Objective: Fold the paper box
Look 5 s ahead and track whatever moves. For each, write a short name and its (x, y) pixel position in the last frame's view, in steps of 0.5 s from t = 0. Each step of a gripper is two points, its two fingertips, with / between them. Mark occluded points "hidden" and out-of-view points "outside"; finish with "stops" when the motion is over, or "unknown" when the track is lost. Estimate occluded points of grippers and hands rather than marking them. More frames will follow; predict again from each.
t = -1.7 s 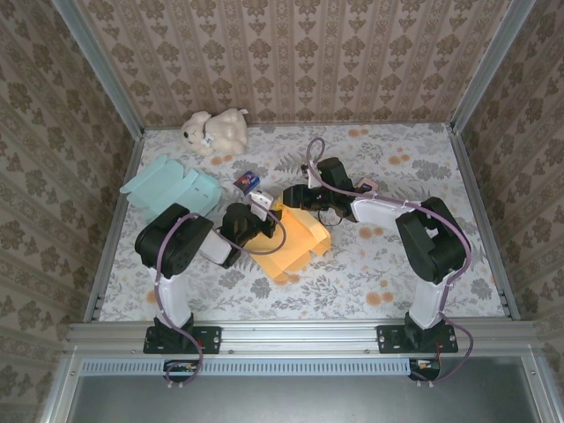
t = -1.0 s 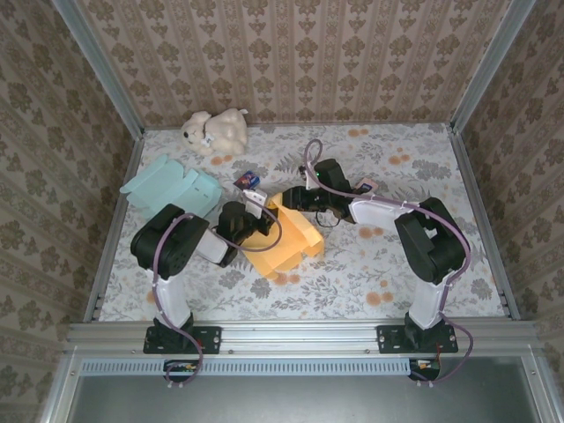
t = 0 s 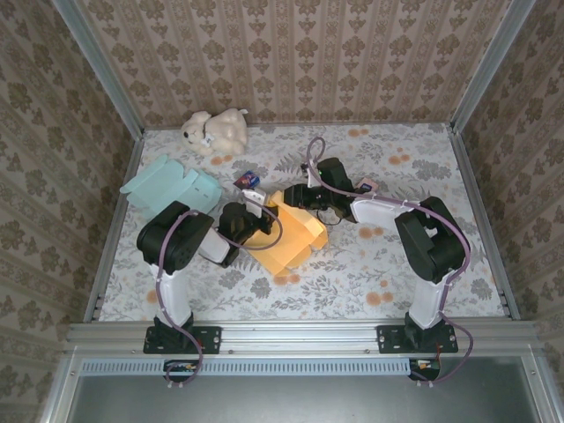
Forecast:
orange paper box: (285, 235) (280, 229) (277, 226) (275, 226) (277, 224) (279, 223) (279, 222) (280, 222) (281, 221) (279, 221) (272, 224)
robot's left gripper: (276, 203)/(277, 204) (267, 203)/(267, 203) (251, 205)/(252, 205) (249, 206)/(249, 206) (251, 205)/(251, 205) (251, 205)/(251, 205) (251, 205)/(251, 205) (252, 205)/(252, 205) (253, 205)/(253, 205) (252, 204)/(252, 204) (246, 206)/(247, 206)
robot's right gripper: (282, 198)/(288, 199) (299, 185)/(309, 185) (296, 195)/(307, 195) (290, 203)/(302, 204) (282, 202)/(292, 204) (302, 208)/(313, 209) (306, 209)/(317, 210) (289, 208)/(299, 209) (285, 209)/(295, 210) (292, 209)/(303, 208) (312, 195)/(323, 191)

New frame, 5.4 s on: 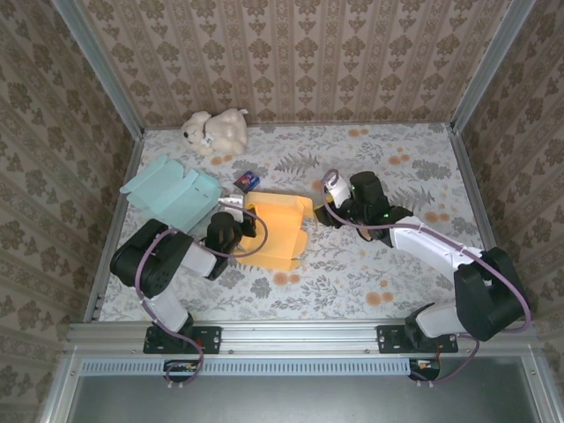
orange paper box: (272, 230) (271, 229) (273, 231) (278, 226) (284, 221) (286, 222) (287, 222) (287, 223) (284, 225) stops
robot's right gripper: (316, 209)/(324, 202) (308, 219)/(315, 211) (304, 222)/(310, 214) (297, 218)/(302, 212) (301, 203)/(305, 200) (299, 198)/(306, 194) (299, 198)/(307, 193) (307, 196)/(307, 196) (303, 196)/(304, 195) (296, 202)/(302, 199) (301, 203)/(302, 202)

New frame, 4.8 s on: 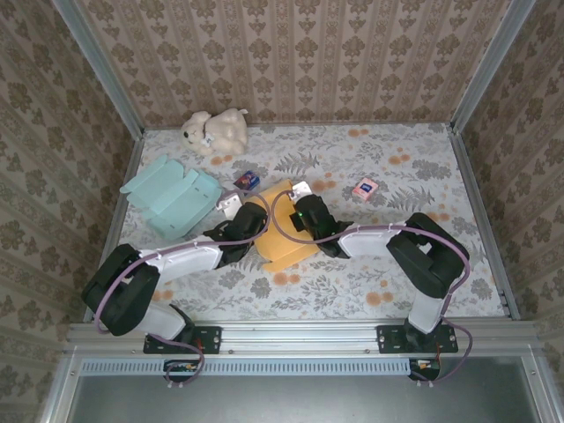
orange paper box: (281, 226) (281, 223) (280, 223) (278, 222) (279, 230) (281, 244) (278, 251) (280, 251) (281, 251) (279, 252) (276, 252)
robot's left gripper: (250, 217)/(250, 217) (248, 217)/(248, 217) (248, 216)/(248, 216) (248, 214)/(249, 214) (249, 204)/(249, 204) (264, 216)/(265, 216) (273, 223)/(273, 223) (275, 218)/(275, 218) (279, 220)/(279, 220) stops
robot's right gripper: (301, 202)/(301, 202) (291, 204)/(299, 200) (286, 187)/(294, 183) (293, 187)/(295, 186) (304, 197)/(315, 194) (322, 197)/(335, 195) (303, 219)/(313, 216) (300, 215)/(310, 213) (306, 203)/(314, 201) (291, 221)/(295, 220) (289, 221)/(293, 218)

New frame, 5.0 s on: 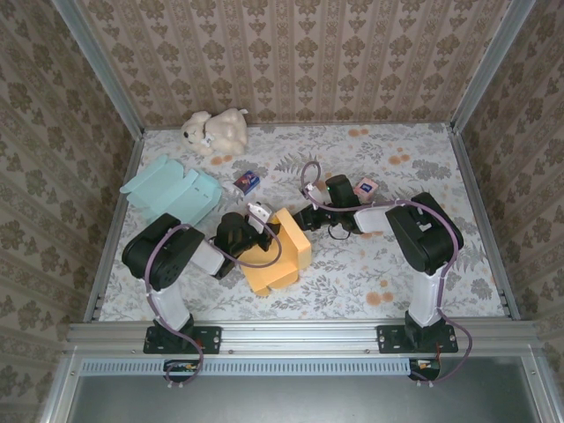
orange paper box: (276, 252) (276, 252) (278, 253) (283, 252) (288, 252) (281, 248) (275, 243) (276, 240) stops
robot's left gripper: (281, 221)/(281, 221) (283, 222)/(283, 222) (284, 222)/(285, 222) (287, 223)/(287, 223) (295, 219)/(295, 219) (286, 213)/(286, 213) (269, 227)/(269, 227) (270, 220)/(271, 223) (277, 202)/(280, 216) (261, 168)/(278, 182) (239, 200)/(264, 196)
robot's right gripper: (289, 221)/(293, 218) (289, 222)/(292, 219) (289, 222)/(291, 218) (295, 221)/(299, 218) (333, 181)/(342, 178) (372, 190)/(383, 190) (372, 191)/(382, 191) (371, 191)/(382, 191) (370, 191)/(381, 192) (354, 197)/(365, 196) (327, 215)/(337, 212)

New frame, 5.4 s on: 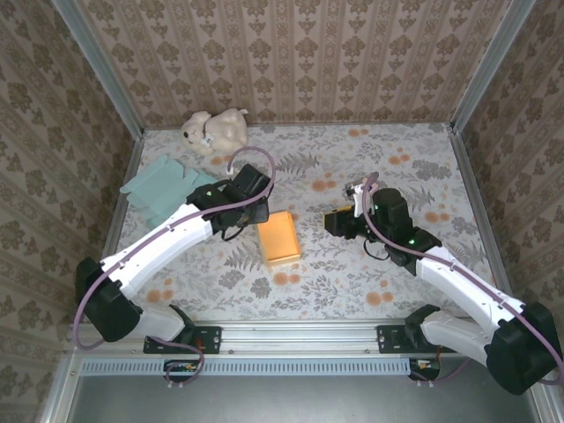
orange paper box: (277, 237) (275, 231) (273, 225) (271, 219) (270, 224) (269, 229) (268, 232) (268, 235) (269, 236) (270, 237) (271, 240)
robot's left gripper: (246, 210)/(260, 209) (248, 215)/(253, 216) (264, 192)/(264, 192) (262, 201)/(262, 201) (263, 211)/(263, 211) (263, 210)/(263, 210) (264, 212)/(264, 212) (263, 215)/(263, 215) (248, 181)/(253, 192) (180, 147)/(215, 142) (204, 206)/(232, 188)
robot's right gripper: (322, 217)/(332, 213) (323, 218)/(333, 214) (313, 215)/(323, 208) (306, 216)/(311, 204) (304, 210)/(306, 196) (289, 220)/(288, 206) (285, 223)/(285, 214) (285, 218)/(285, 218) (289, 220)/(289, 220) (293, 224)/(293, 224) (293, 228)/(293, 227)

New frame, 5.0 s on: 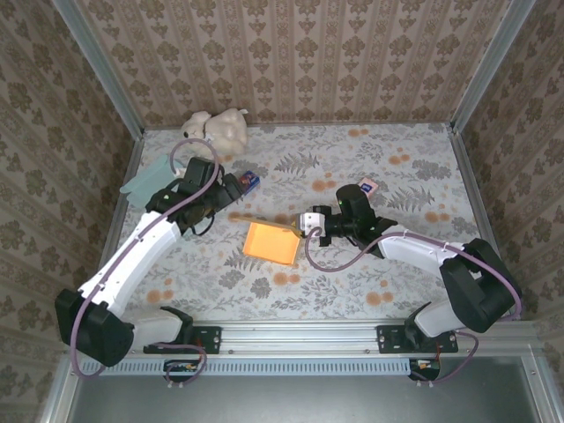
orange paper box: (271, 240) (271, 240) (273, 239) (276, 235) (275, 234) (277, 238) (278, 239) (279, 241) (279, 246) (278, 249) (276, 252)
robot's left gripper: (204, 206)/(232, 188) (222, 209)/(250, 190) (227, 212)/(254, 195) (241, 214)/(266, 198) (256, 217)/(277, 203) (255, 226)/(275, 214) (248, 237)/(267, 225) (246, 239)/(268, 226) (244, 243)/(267, 232) (244, 248)/(267, 237) (241, 253)/(263, 241)
robot's right gripper: (293, 228)/(293, 227) (293, 228)/(293, 228) (294, 225)/(294, 224) (297, 219)/(297, 219) (298, 221)/(298, 220) (300, 226)/(300, 223) (303, 233)/(303, 224) (304, 201)/(310, 193) (317, 223)/(328, 222) (301, 238)/(314, 238) (288, 248)/(302, 247)

